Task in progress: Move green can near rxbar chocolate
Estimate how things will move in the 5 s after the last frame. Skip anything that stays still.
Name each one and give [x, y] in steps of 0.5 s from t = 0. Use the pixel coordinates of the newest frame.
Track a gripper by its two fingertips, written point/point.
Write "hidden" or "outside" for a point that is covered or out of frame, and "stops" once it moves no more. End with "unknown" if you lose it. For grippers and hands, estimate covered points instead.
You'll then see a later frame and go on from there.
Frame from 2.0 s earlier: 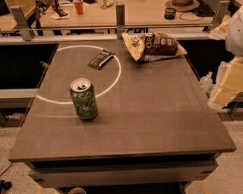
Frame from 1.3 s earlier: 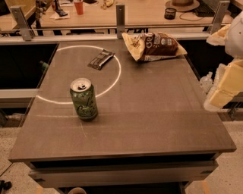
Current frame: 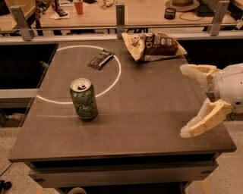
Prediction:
green soda can: [84, 100] [84, 100] [84, 100] [84, 100] [84, 100] [84, 100] [84, 100] [84, 100] [80, 102] [78, 103] [87, 98]
white gripper with yellow fingers: [181, 68]/[182, 134] [173, 73]/[169, 138] [165, 78]/[156, 142] [148, 79]/[133, 140] [132, 79]/[110, 138] [117, 79]/[89, 135] [104, 76]/[75, 131] [92, 77]/[64, 132] [80, 84]/[61, 124] [74, 88]/[63, 112] [84, 83]/[73, 103]

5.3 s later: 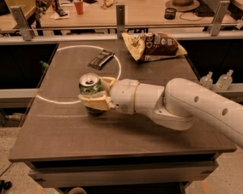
green soda can: [93, 94] [118, 87] [132, 84] [132, 84] [132, 84] [132, 84] [132, 84] [129, 59] [127, 35] [124, 33] [121, 31]
white gripper with yellow fingers: [90, 80]/[79, 97] [117, 74]/[105, 88] [132, 73]/[120, 85] [132, 73]/[119, 85] [132, 73]/[119, 84] [132, 73]/[119, 84] [132, 73]/[119, 84] [131, 47]/[116, 61] [129, 22]/[113, 38] [125, 20]/[110, 35] [121, 18]/[107, 33]

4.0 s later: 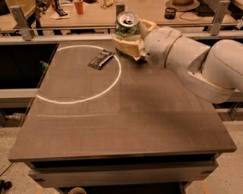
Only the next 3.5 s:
green soda can: [127, 35] [124, 33] [121, 31] [117, 32] [112, 37] [110, 42] [113, 47] [115, 51]
white gripper with yellow fingers: [129, 22]/[113, 38] [125, 20]/[110, 35] [121, 18]/[107, 33] [117, 19]/[104, 33] [112, 25]/[100, 38] [110, 31]/[99, 43] [113, 37]/[102, 48] [115, 41]/[105, 52]

